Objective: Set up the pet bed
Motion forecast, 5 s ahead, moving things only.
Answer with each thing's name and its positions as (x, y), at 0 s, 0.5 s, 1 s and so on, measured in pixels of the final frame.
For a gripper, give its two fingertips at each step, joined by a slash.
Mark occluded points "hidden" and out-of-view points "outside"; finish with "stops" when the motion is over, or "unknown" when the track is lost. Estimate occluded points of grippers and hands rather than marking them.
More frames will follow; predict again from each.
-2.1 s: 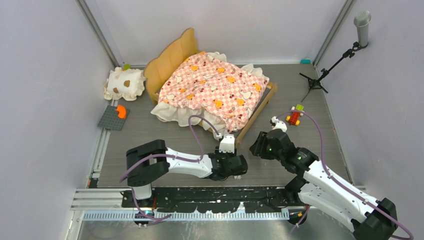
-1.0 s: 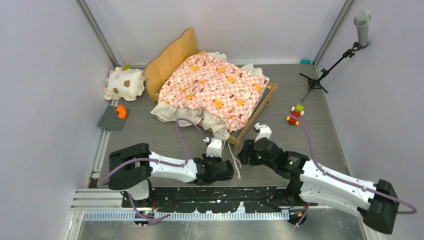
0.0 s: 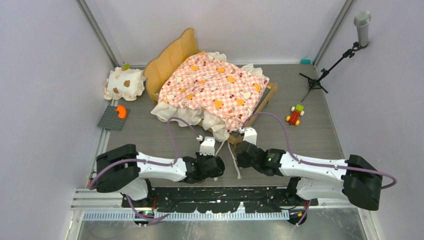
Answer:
robot's right gripper: (238, 159)/(242, 158) (239, 163)/(243, 162) (238, 165)/(238, 165) (239, 176)/(239, 176) (240, 181)/(240, 181) (230, 169)/(244, 165) (229, 165)/(235, 163) (232, 168)/(232, 168) (226, 169)/(226, 169) (223, 169)/(223, 169) (221, 176)/(228, 177)

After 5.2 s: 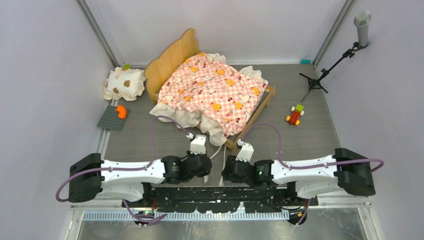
robot's left gripper: (206, 163)/(206, 163) (217, 160)/(217, 160) (223, 159)/(223, 159) (226, 162)/(233, 161) (214, 153)/(224, 153) (219, 162)/(227, 166) (218, 172)/(225, 176) (222, 172)/(227, 175) (221, 176)/(223, 178) (218, 174)/(218, 175) (216, 164)/(216, 165)
robot's right gripper: (223, 173)/(232, 174) (242, 161)/(250, 163) (246, 163)/(254, 164) (250, 163)/(258, 165) (251, 163)/(258, 164) (239, 167)/(245, 167) (242, 161)/(247, 161) (242, 163)/(248, 163) (244, 162)/(250, 162) (241, 163)/(248, 162) (231, 168)/(239, 160)

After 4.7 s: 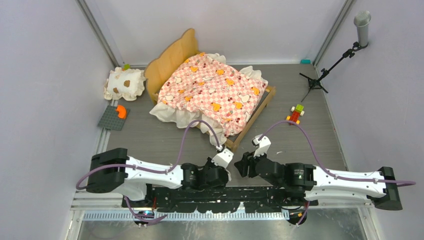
robot's left gripper: (217, 169)/(217, 170) (215, 163)/(216, 163) (217, 163)/(218, 163) (217, 165)/(217, 165) (217, 165)/(217, 166) (217, 165)/(218, 166) (212, 154)/(219, 163) (206, 142)/(217, 148) (213, 146)/(223, 151) (215, 147)/(224, 150) (222, 146)/(224, 147)
robot's right gripper: (235, 164)/(244, 160) (229, 173)/(235, 163) (222, 175)/(224, 165) (220, 168)/(222, 158) (218, 171)/(219, 162) (217, 167)/(217, 163) (218, 164)/(218, 164) (222, 166)/(222, 166) stops

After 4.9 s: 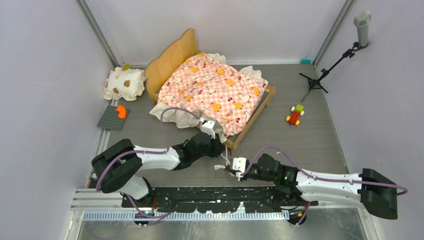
robot's right gripper: (223, 168)/(223, 168) (225, 163)/(225, 163) (223, 152)/(223, 152) (225, 150)/(225, 150) (224, 149)/(224, 149) (226, 150)/(226, 150) (227, 150)/(227, 150) (228, 152)/(228, 152) (226, 151)/(226, 151) (219, 151)/(219, 151) (217, 151)/(217, 151)

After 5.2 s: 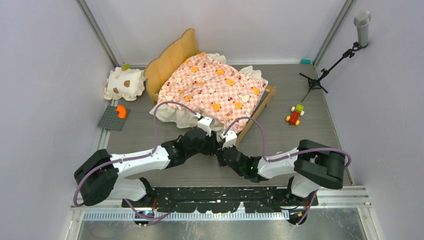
robot's left gripper: (213, 144)/(220, 146) (208, 141)/(217, 144) (196, 136)/(206, 136) (195, 143)/(205, 141) (196, 147)/(207, 141) (199, 146)/(209, 139) (204, 147)/(212, 141) (207, 144)/(211, 142) (209, 143)/(210, 143) (208, 143)/(209, 143) (206, 143)/(206, 142)

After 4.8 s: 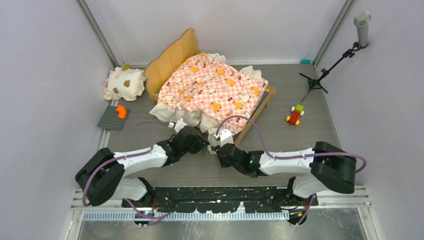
robot's left gripper: (206, 143)/(207, 142) (206, 143)/(206, 143) (204, 143)/(204, 142) (196, 138)/(197, 137) (190, 136)/(191, 136) (187, 136)/(188, 136) (188, 138)/(189, 138) (189, 138)/(189, 138) (188, 142)/(191, 141) (185, 140)/(193, 137) (203, 146)/(209, 148)
robot's right gripper: (219, 156)/(224, 153) (218, 158)/(223, 155) (221, 158)/(221, 158) (226, 161)/(226, 161) (237, 158)/(237, 158) (245, 156)/(245, 156) (253, 153)/(253, 153) (262, 153)/(262, 153) (255, 152)/(257, 152) (245, 154)/(248, 153) (242, 154)/(244, 154)

